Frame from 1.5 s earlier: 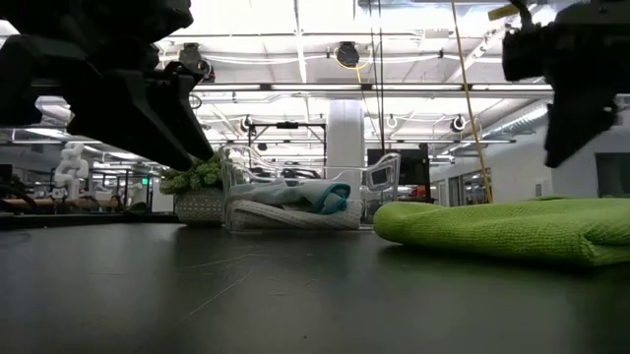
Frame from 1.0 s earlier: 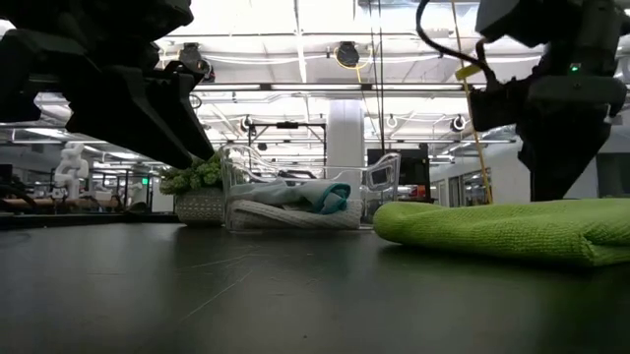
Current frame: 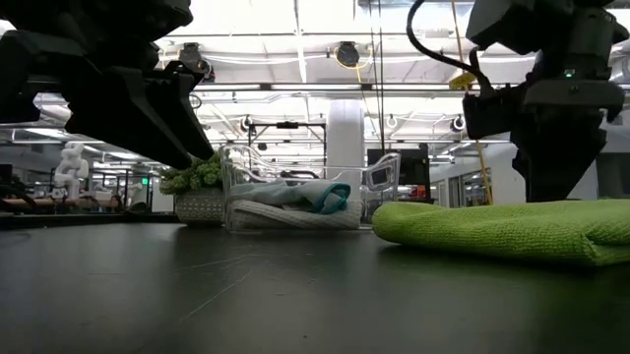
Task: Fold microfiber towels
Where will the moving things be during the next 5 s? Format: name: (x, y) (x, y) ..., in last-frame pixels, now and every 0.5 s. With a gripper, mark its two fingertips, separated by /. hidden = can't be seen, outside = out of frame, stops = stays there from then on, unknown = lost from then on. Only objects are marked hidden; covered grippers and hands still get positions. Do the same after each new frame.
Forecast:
green microfiber towel: (517, 230) (524, 228) (530, 227) stops
left gripper: (188, 166)/(211, 156) (184, 175)/(206, 164) (180, 183)/(202, 172) (182, 185)/(211, 167) (186, 186)/(224, 160) (258, 194)/(291, 157) (375, 208)/(394, 155) (432, 230)/(451, 173) (440, 233)/(458, 188) (464, 222)/(474, 184) (461, 238)/(480, 183)
right gripper: (542, 221)/(530, 213) (550, 211)/(540, 204) (557, 200)/(551, 195) (544, 189)/(540, 185) (527, 178)/(524, 174) (520, 183)/(517, 178) (520, 197)/(516, 193) (539, 221)/(534, 216) (539, 221)/(534, 216) (538, 221)/(532, 216) (532, 222)/(526, 216)

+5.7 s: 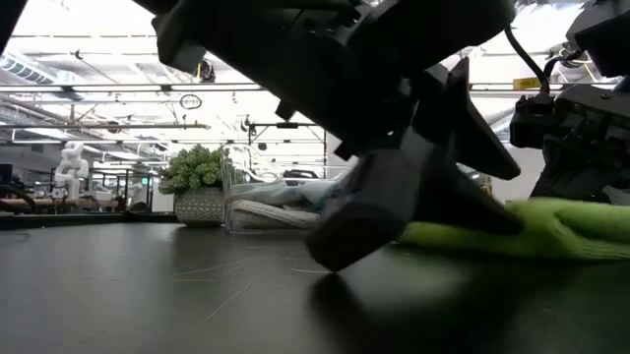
green microfiber towel: (530, 229) (531, 222) (535, 214) (541, 206) (546, 200) (552, 195) (557, 191) (573, 192) (565, 193) stops
left gripper: (521, 228)/(517, 173) (521, 217)/(526, 186) (544, 199)/(552, 178) (580, 177)/(588, 155) (604, 157)/(611, 136) (607, 143)/(613, 125) (610, 129)/(615, 113) (627, 111)/(628, 98) (621, 121)/(624, 108) (556, 137)/(563, 124) (476, 151)/(489, 139)
right gripper: (528, 220)/(522, 214) (528, 220)/(522, 214) (535, 215)/(530, 202) (548, 207)/(543, 180) (561, 196)/(556, 160) (575, 180)/(567, 143) (588, 165)/(579, 126) outside (625, 143)/(610, 96) (623, 143)/(599, 101) (620, 143)/(584, 106)

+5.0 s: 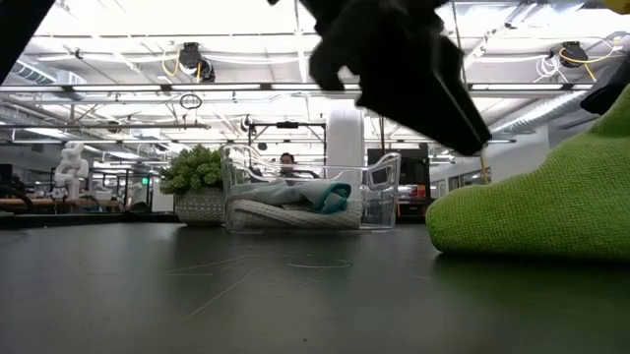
green microfiber towel: (563, 195) (566, 197) (570, 199) (572, 201) (576, 207) (581, 218) stops
left gripper: (476, 151)/(489, 139) (491, 178)/(500, 168) (503, 198)/(509, 190) (506, 195)/(511, 187) (502, 194)/(508, 187) (496, 197)/(501, 190) (507, 193)/(511, 182) (532, 185)/(532, 162) (555, 181)/(558, 169) (547, 187)/(552, 172) (520, 198)/(524, 169)
right gripper: (620, 143)/(584, 106) outside outside outside (628, 167)/(620, 143) outside outside outside outside outside outside

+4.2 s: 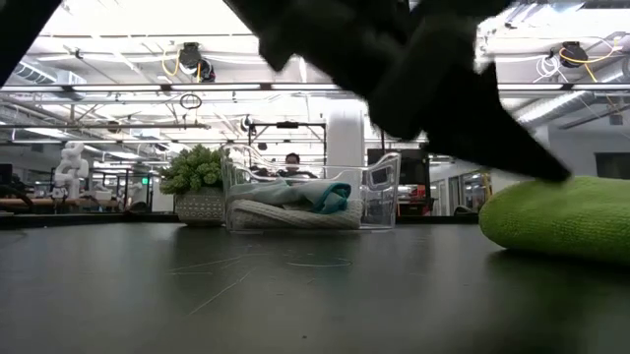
green microfiber towel: (581, 219) (581, 221) (581, 222) (581, 223) (581, 223) (581, 224) (581, 225) (576, 225) (573, 217) (556, 186) (495, 137)
left gripper: (563, 180)/(569, 174) (536, 191)/(541, 171) (510, 202)/(512, 168) (498, 211)/(502, 168) (496, 230)/(504, 185) (492, 246)/(504, 207) (507, 242)/(515, 216) (521, 252)/(527, 225) (529, 255)/(534, 230) (501, 162)/(509, 148) (386, 190)/(396, 173)
right gripper: outside outside outside outside outside outside outside (628, 250)/(628, 192) (606, 243)/(628, 188) (585, 202)/(600, 163) (525, 141)/(533, 111)

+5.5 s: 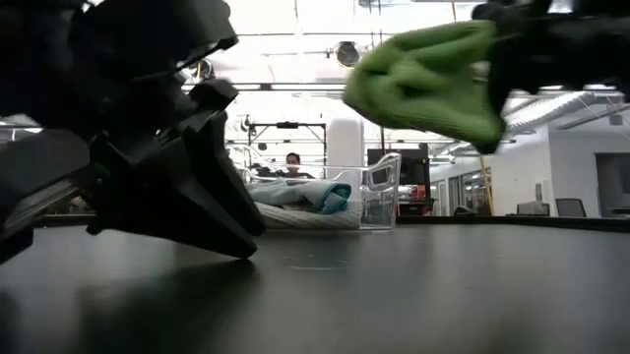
green microfiber towel: (425, 84) (353, 95) (309, 126) (282, 147) (281, 154) (284, 159) (301, 161) (327, 163) (340, 163) (335, 158) (331, 154)
clear plastic bin: (310, 193) (310, 193) (310, 193) (310, 193) (310, 193) (310, 193) (320, 192) (337, 192) (348, 192) stops
light blue towel: (292, 196) (292, 196) (292, 196) (292, 196) (292, 196) (292, 196) (303, 196) (320, 196) (330, 197) stops
white textured towel: (295, 215) (295, 215) (295, 215) (295, 215) (295, 215) (295, 215) (306, 215) (323, 215) (333, 215) stops
left gripper: (251, 254)/(262, 231) (263, 242)/(277, 217) (268, 244)/(283, 219) (272, 245)/(286, 220) (272, 247)/(287, 222) (273, 248)/(288, 223) (274, 248)/(289, 223) (275, 248)/(291, 223) (275, 249)/(291, 224) (274, 251)/(291, 226) (273, 254)/(290, 228)
right gripper: (455, 79)/(459, 54) (367, 89)/(366, 73) (320, 120)/(318, 102) (291, 141)/(288, 124) (290, 150)/(284, 129) (290, 159)/(282, 125) (308, 163)/(296, 125) (338, 164)/(319, 131) (352, 157)/(330, 128) (343, 139)/(322, 112) (334, 121)/(314, 96)

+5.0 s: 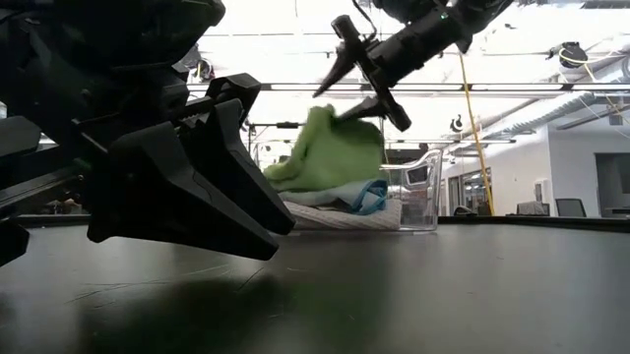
green microfiber towel: (331, 154) (325, 165) (323, 169) stops
left gripper: (273, 254)/(290, 228) (268, 260)/(288, 237) (241, 197)/(259, 181) (198, 88)/(212, 80) (168, 5)/(178, 4) (190, 29)/(190, 24) (165, 7)/(160, 6) (144, 4)/(141, 0) (164, 31)/(159, 23) (160, 56)/(152, 47) (146, 80)/(136, 70)
right gripper: (334, 121)/(314, 96) (337, 134)/(318, 110) (357, 112)/(346, 90) (389, 68)/(388, 46) (421, 36)/(430, 15) (457, 52)/(470, 36) (482, 43)/(496, 29) (488, 46)/(501, 32) (491, 42)/(504, 27) (491, 45)/(505, 29) (491, 51)/(506, 34)

